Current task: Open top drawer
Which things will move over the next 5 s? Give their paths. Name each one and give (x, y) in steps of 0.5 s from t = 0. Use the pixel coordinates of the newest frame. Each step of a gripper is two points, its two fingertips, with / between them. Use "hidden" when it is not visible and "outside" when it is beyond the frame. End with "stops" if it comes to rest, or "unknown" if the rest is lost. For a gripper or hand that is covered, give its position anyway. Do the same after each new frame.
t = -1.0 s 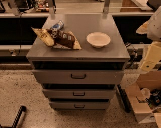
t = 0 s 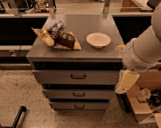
robot gripper with yellow fingers: (116, 49)/(118, 93) (116, 52)/(116, 94) (113, 62)/(113, 99) (111, 67)/(110, 101) (106, 67)/(107, 99) (105, 67)/(105, 97) (104, 67)/(104, 93) (103, 67)/(103, 90) (103, 68)/(103, 90) (102, 70)/(103, 94) (101, 73)/(103, 98)

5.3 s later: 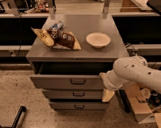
gray top drawer with black handle: (78, 77) (78, 79) (78, 83) (78, 83) (78, 83) (78, 83) (78, 83) (78, 85) (77, 89) (77, 93) (77, 95)
robot gripper with yellow fingers: (100, 74)/(103, 101) (100, 76)/(104, 104) (102, 76)/(107, 112) (102, 76)/(107, 111) (100, 78)/(105, 112) (97, 82)/(103, 114) (95, 86)/(100, 114) (94, 89)/(98, 110) (94, 95)/(96, 109) (92, 99)/(99, 119) (92, 91)/(103, 122)

